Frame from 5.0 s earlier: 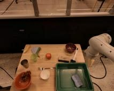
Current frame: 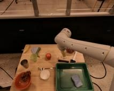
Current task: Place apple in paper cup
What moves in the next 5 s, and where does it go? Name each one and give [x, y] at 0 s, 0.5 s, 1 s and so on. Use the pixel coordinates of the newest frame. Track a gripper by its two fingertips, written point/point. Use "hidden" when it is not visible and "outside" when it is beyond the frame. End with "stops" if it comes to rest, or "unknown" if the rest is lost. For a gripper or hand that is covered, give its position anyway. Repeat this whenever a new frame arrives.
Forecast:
robot's right gripper: [64, 57]/[58, 46] [62, 56]/[56, 46] [61, 55]/[54, 45] [60, 54]/[53, 45] [60, 54]/[53, 45] [59, 53]/[52, 45] [59, 53]/[51, 45] [59, 52]/[50, 45] [58, 52]/[50, 46] [57, 53]/[49, 47] [57, 54]/[47, 48]

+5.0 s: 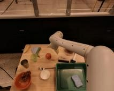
red apple: [48, 56] [49, 56] [49, 57] [49, 57] [49, 57] [50, 57] [50, 57] [50, 58] stops
robot's right gripper: [57, 54]/[47, 48] [56, 55]/[46, 50] [55, 56]/[46, 51] [55, 56]/[45, 52] [55, 57]/[45, 53] [54, 57]/[46, 54] [54, 57]/[46, 54] [54, 58]/[47, 55] [54, 58]/[47, 55] [55, 58]/[48, 55] [55, 58]/[48, 56]

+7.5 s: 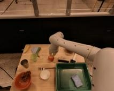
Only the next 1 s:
robot's right gripper: [52, 57]/[50, 57] [53, 58]/[49, 57] [56, 58]/[45, 55]

